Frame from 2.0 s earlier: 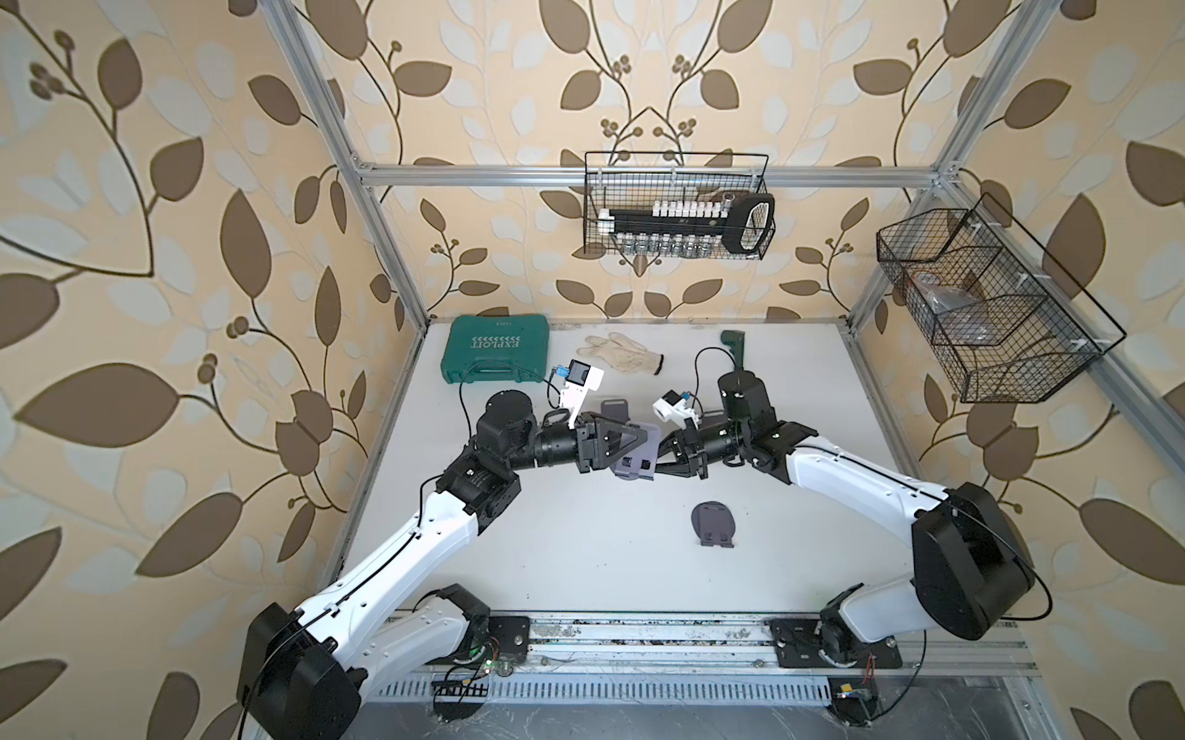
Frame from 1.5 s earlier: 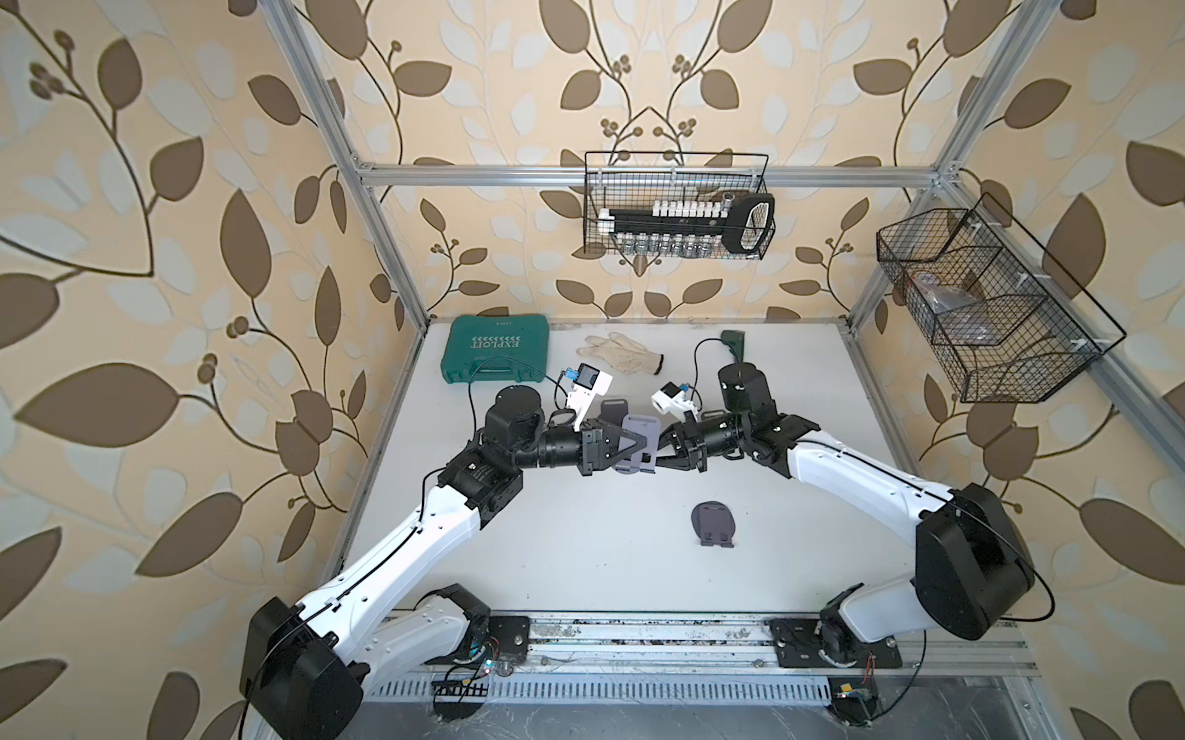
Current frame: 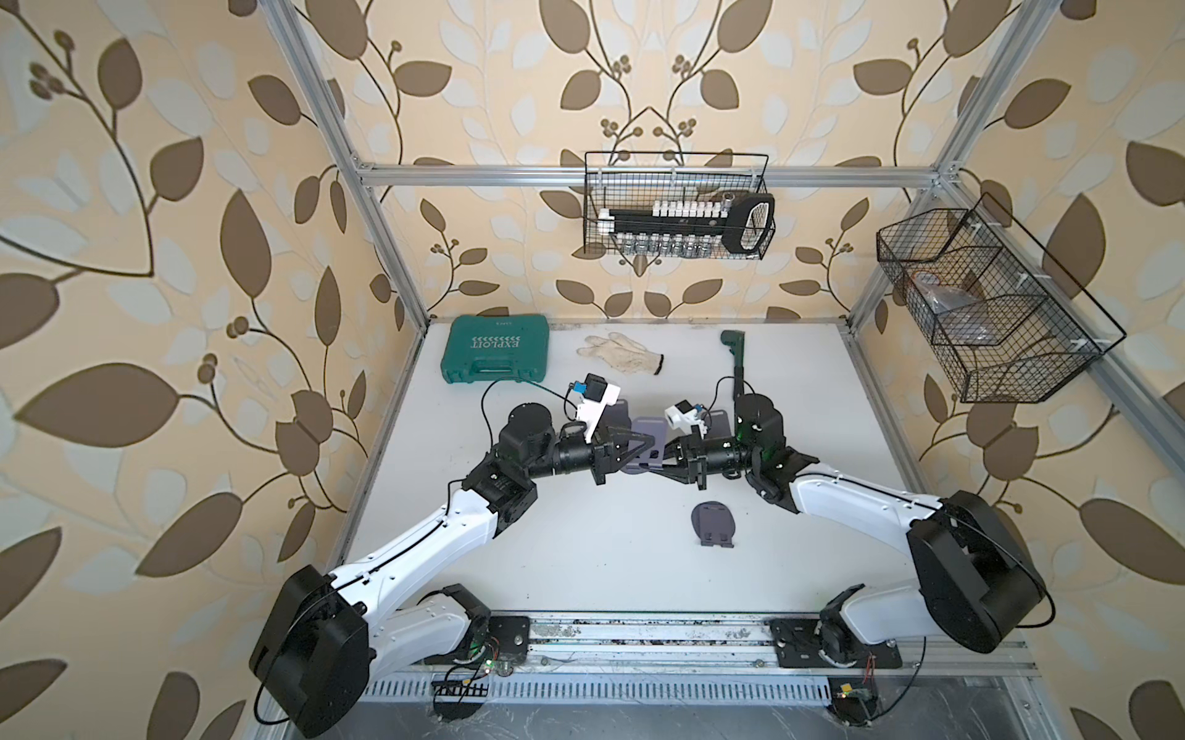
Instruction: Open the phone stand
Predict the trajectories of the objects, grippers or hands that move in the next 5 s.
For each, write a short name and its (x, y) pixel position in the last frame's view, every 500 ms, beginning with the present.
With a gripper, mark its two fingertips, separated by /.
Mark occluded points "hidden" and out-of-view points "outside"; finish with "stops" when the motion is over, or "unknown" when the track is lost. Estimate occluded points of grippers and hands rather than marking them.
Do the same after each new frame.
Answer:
purple-grey phone stand: (643, 446) (647, 442) (644, 453) (633, 481) (631, 489) (629, 496) (629, 496) (629, 496) hidden hidden hidden
robot's left gripper: (651, 437)/(651, 438) (655, 436)/(656, 437) (652, 442)/(652, 443) (642, 483)/(643, 484) (648, 487)/(649, 488) (629, 473)/(645, 485) (622, 421)/(649, 432) (658, 471)/(688, 483) (683, 512)/(712, 525) (690, 509)/(718, 519) (690, 505)/(715, 512)
robot's right gripper: (642, 465)/(642, 466) (645, 467)/(646, 468) (679, 433)/(684, 442) (705, 445)/(714, 453) (708, 448)/(718, 453) (704, 455)/(712, 460) (732, 454)/(742, 457) (750, 459)/(766, 462) (755, 485)/(771, 488) (753, 487)/(764, 490) (752, 486)/(761, 489)

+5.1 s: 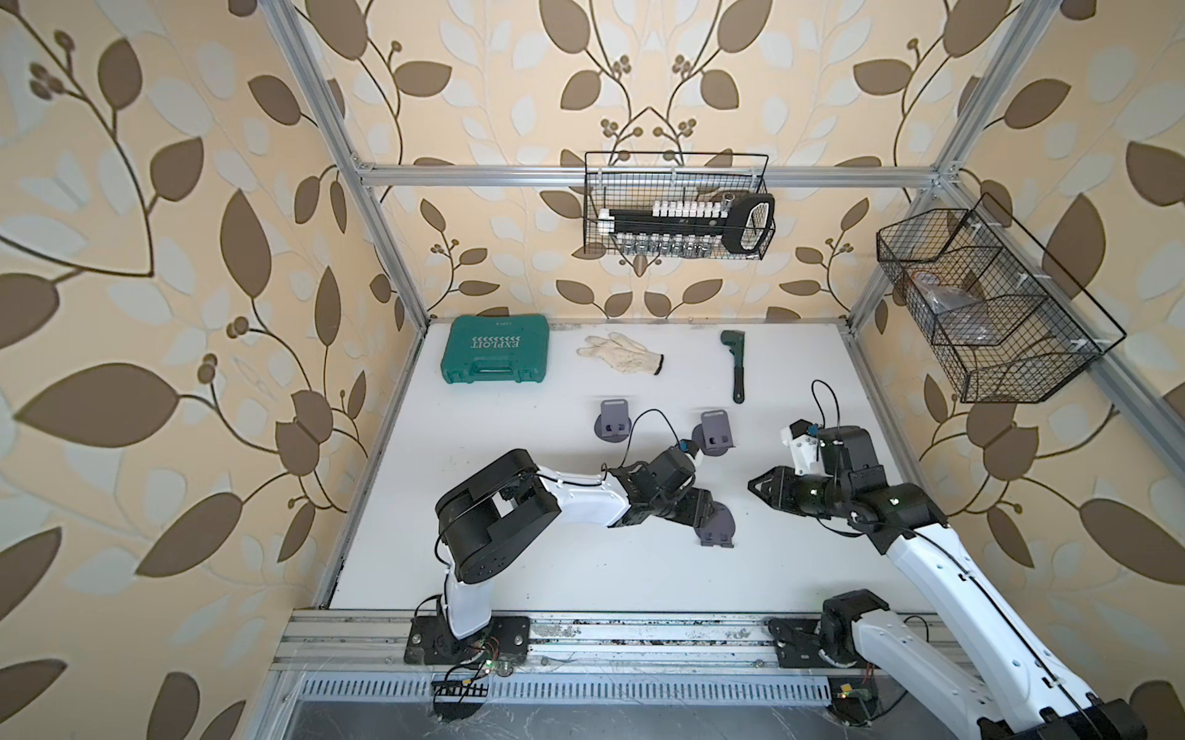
purple-grey phone stand: (715, 524) (717, 527) (718, 529) (718, 530) (718, 531) (718, 531) (718, 525) (717, 516) (709, 499) (692, 475) (688, 471)
robot's left gripper: (690, 505)/(716, 512) (698, 506)/(720, 512) (702, 507)/(722, 512) (701, 508)/(722, 514) (700, 508)/(722, 514) (705, 514)/(726, 521) (719, 520)/(731, 524) (738, 519)/(739, 519) (714, 450)/(715, 450) (687, 450)/(688, 450) (686, 448)/(687, 447)
robot's right gripper: (751, 486)/(761, 489) (750, 486)/(761, 489) (750, 486)/(761, 489) (751, 487)/(760, 490) (750, 487)/(760, 490) (750, 488)/(760, 491) (750, 488)/(760, 491) (750, 489)/(759, 492) (750, 485)/(758, 488) (747, 466)/(748, 468) (713, 480)/(713, 482)

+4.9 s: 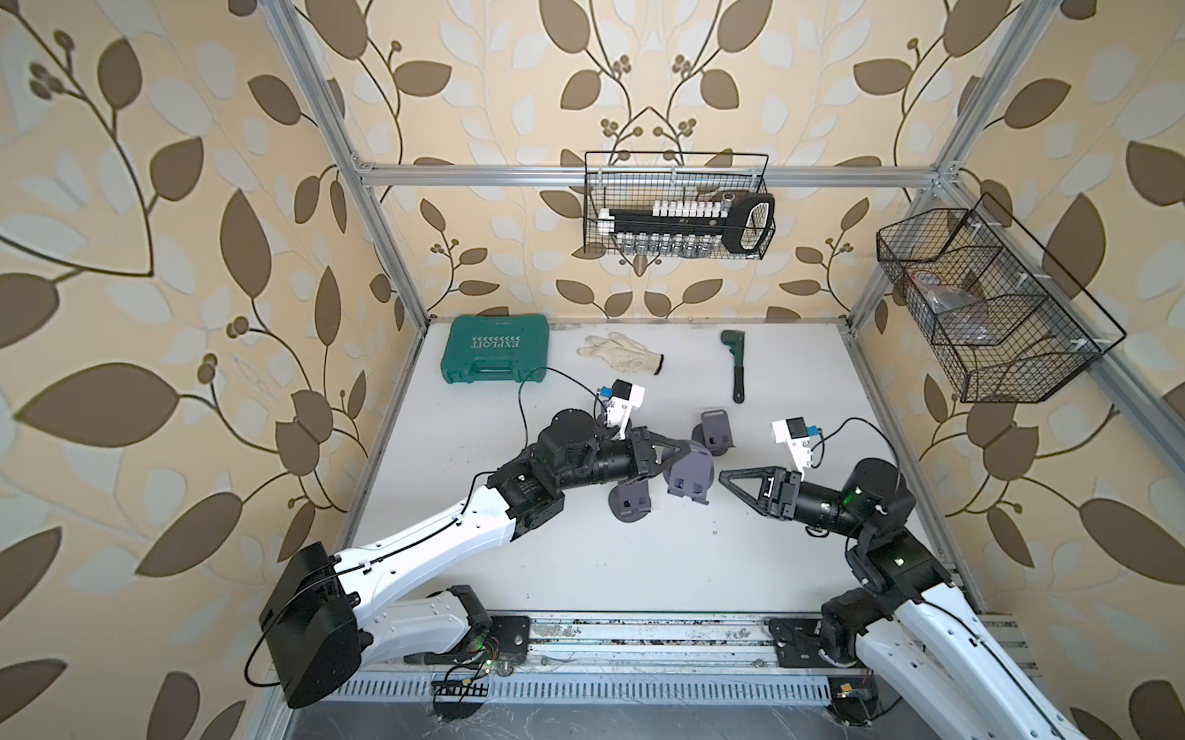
purple-grey phone stand: (689, 472) (687, 470) (687, 468) (682, 464) (675, 463) (674, 464) (668, 416) (658, 355) (656, 386) (654, 418) (652, 420)
robot's left gripper: (687, 448)/(688, 447) (685, 446)/(686, 445) (687, 445)/(688, 445) (688, 433)/(689, 432) (676, 435)/(677, 435) (678, 436)/(679, 437) (672, 415)/(673, 416) (653, 328)/(654, 328) (644, 388)/(644, 388) stops
robot's right gripper: (721, 476)/(721, 479) (709, 481)/(710, 483) (702, 473)/(703, 475) (697, 463)/(697, 463) (678, 473)/(678, 474) (675, 480)/(675, 482) (675, 483)/(675, 485) (696, 476)/(696, 478) (698, 432)/(702, 445) (680, 422)/(683, 435) (676, 420)/(678, 431)

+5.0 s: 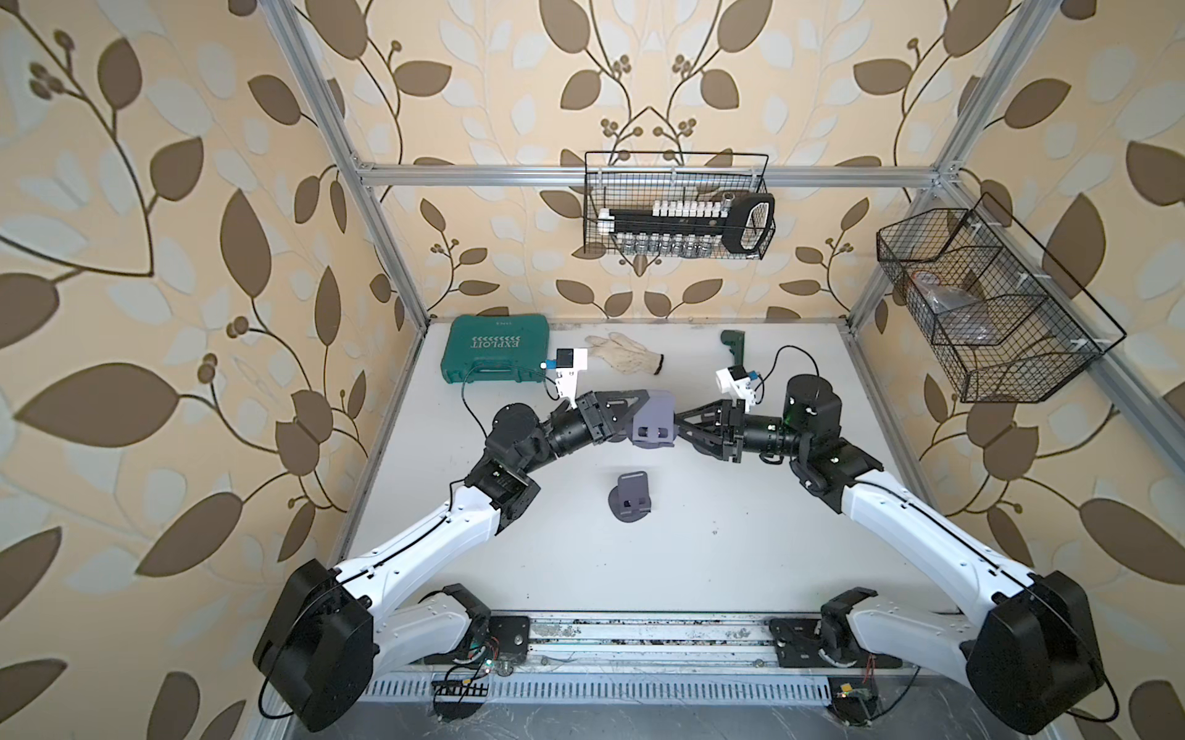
purple-grey phone stand: (652, 420) (650, 420) (649, 422) (648, 434) (654, 445) (671, 450) (699, 457) (724, 466) (738, 481) (727, 486) (720, 488)
robot's left gripper: (646, 394)/(646, 394) (646, 396)/(646, 395) (648, 396)/(648, 396) (653, 409)/(654, 409) (659, 413)/(660, 413) (665, 411)/(666, 412) (696, 429)/(696, 430) (736, 446)/(737, 446) (747, 460)/(748, 460) (729, 466)/(733, 469) (713, 457)/(730, 467)
robot's right gripper: (676, 420)/(678, 431) (661, 419)/(662, 423) (658, 415)/(658, 416) (655, 447)/(655, 448) (658, 455)/(659, 456) (670, 453)/(670, 455) (727, 433)/(729, 443) (777, 447)/(783, 457) stops

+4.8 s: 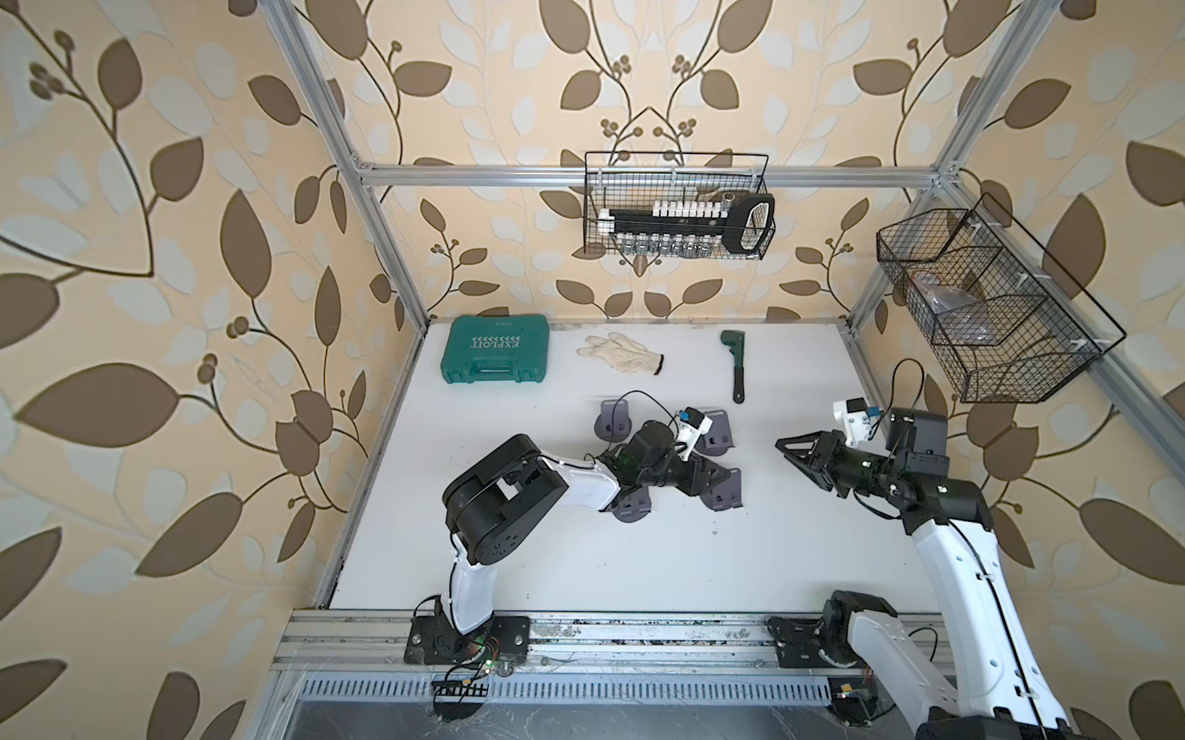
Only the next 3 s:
robot's left gripper: (716, 467)/(729, 475) (689, 415)/(719, 431) (557, 416)/(599, 414) (487, 439)/(530, 431) stops
robot's right gripper: (779, 444)/(786, 453) (790, 427)/(801, 436) (753, 407)/(802, 405) (770, 418)/(816, 423) (775, 419)/(821, 423) (766, 418)/(811, 419) (766, 417)/(811, 418)

